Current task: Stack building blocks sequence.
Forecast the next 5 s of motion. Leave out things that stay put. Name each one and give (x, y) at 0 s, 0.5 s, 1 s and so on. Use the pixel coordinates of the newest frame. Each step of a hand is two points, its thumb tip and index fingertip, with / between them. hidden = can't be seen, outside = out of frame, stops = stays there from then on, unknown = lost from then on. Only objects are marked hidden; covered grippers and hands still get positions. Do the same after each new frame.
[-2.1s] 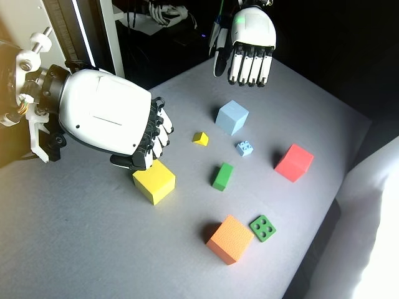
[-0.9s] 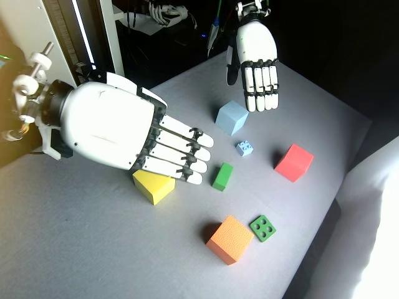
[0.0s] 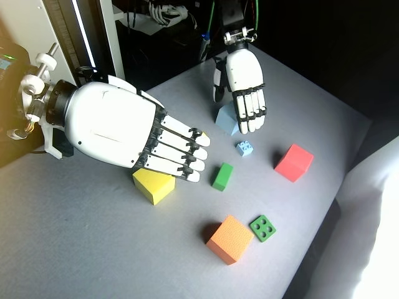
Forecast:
light blue cube: (232, 118) (232, 118) (231, 118) (229, 118) (239, 122) (264, 132) (288, 142) (297, 145) (307, 148) (308, 152) (308, 156)
left robot hand: (164, 111)/(209, 142) (165, 110)/(211, 141) (165, 111)/(210, 141) (163, 112)/(210, 141) (162, 112)/(209, 142) (163, 112)/(209, 142) (163, 111)/(209, 141) (163, 111)/(209, 141) (163, 111)/(209, 141) (158, 109)/(210, 141) (152, 106)/(211, 141)
right robot hand: (217, 101)/(244, 133) (224, 108)/(252, 137) (229, 107)/(245, 135) (227, 106)/(240, 130) (237, 109)/(250, 135) (262, 118)/(278, 147) (285, 127)/(302, 156) (294, 130)/(311, 159) (304, 134)/(320, 163) (293, 135)/(326, 165) (277, 135)/(332, 168)

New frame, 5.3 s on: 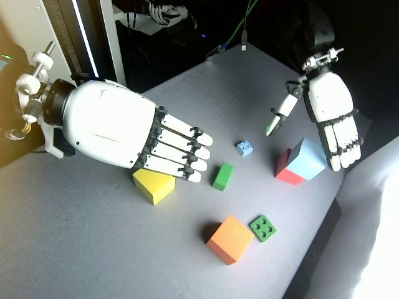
large yellow cube: (154, 181) (154, 181) (154, 181) (155, 181) (160, 179) (165, 177) (180, 178) hidden hidden hidden hidden
left robot hand: (148, 105)/(212, 141) (157, 131)/(211, 152) (151, 147)/(202, 167) (148, 159)/(200, 175) (153, 158)/(199, 170) (158, 157)/(198, 165) (171, 157)/(208, 163) (220, 182)/(254, 189) (245, 209)/(274, 219) (249, 214)/(282, 233) (251, 207)/(290, 239)
right robot hand: (267, 135)/(336, 170) (267, 121)/(337, 151) (260, 110)/(325, 136) (233, 89)/(269, 121) (230, 84)/(257, 113) (226, 78)/(244, 106) (223, 74)/(234, 100) stops

